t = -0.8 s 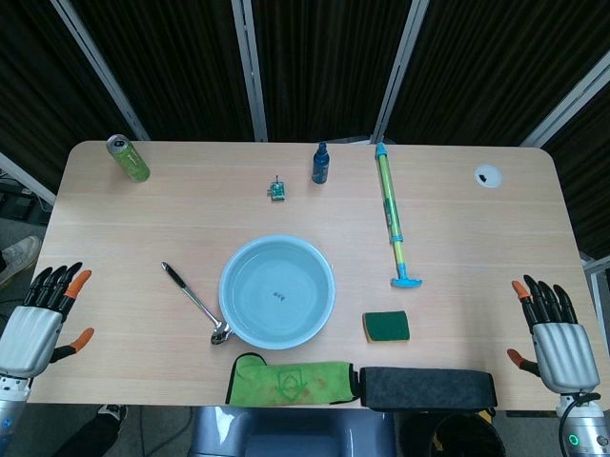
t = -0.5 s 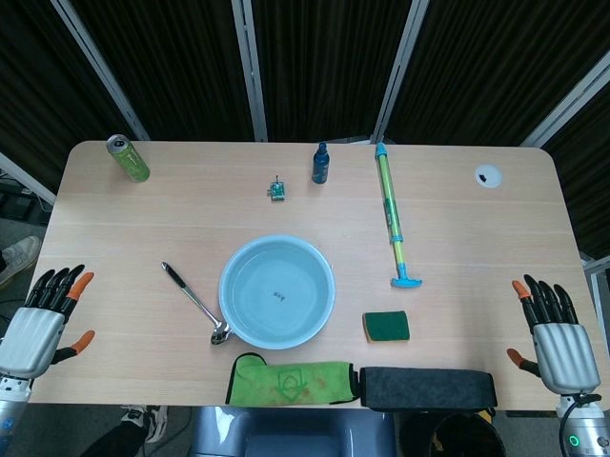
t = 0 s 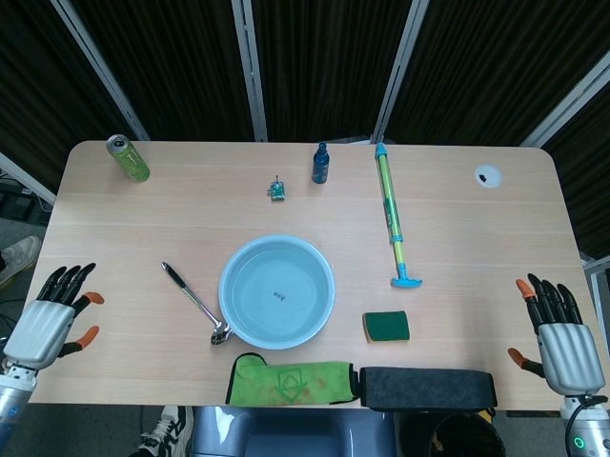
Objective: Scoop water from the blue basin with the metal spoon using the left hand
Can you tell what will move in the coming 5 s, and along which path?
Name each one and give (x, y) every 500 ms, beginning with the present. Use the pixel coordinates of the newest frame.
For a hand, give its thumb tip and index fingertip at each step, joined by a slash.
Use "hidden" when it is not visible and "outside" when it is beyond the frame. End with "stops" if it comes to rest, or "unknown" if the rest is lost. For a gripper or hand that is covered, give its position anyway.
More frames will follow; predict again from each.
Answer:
metal spoon with black handle: (197, 303) (197, 303) (197, 303) (197, 303) (197, 303) (197, 303) (197, 301) (192, 302) (189, 309) (194, 318) (212, 331)
left robot hand: (96, 328)/(102, 301) (116, 304)/(122, 284) (145, 303)/(152, 285) (171, 302)/(178, 286) (183, 304)/(189, 288) (190, 304)/(195, 291) (194, 301)/(197, 295) (190, 302)/(192, 298) (186, 307)/(187, 303) (189, 316)/(190, 313) (205, 328)/(207, 325)
right robot hand: (510, 349)/(518, 281) (513, 343)/(522, 273) (518, 340)/(530, 270) (523, 337)/(536, 267) (525, 337)/(539, 267) (527, 337)/(543, 266) (532, 336)/(549, 266) (530, 336)/(547, 266) (528, 338)/(544, 267) (529, 340)/(545, 268) (532, 342)/(550, 270)

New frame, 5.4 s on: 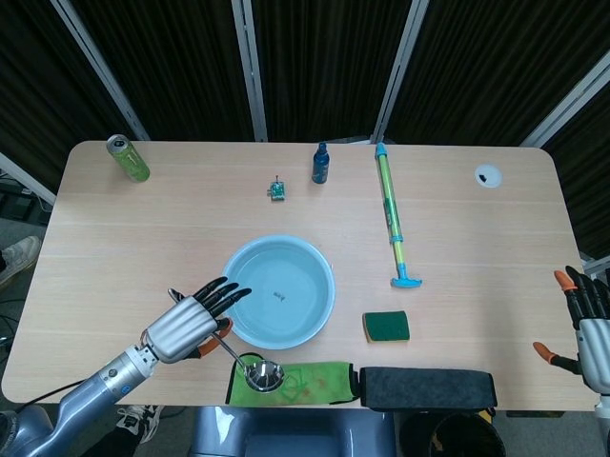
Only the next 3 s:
metal spoon with black handle: (228, 343) (222, 304) (235, 290) (245, 284) (235, 274) (223, 261) (218, 252)
left robot hand: (219, 339)/(222, 335) (213, 302)/(216, 298) (227, 288)/(230, 284) (237, 283)/(240, 279) (228, 274)/(230, 269) (217, 262)/(219, 257) (213, 253)/(215, 248)

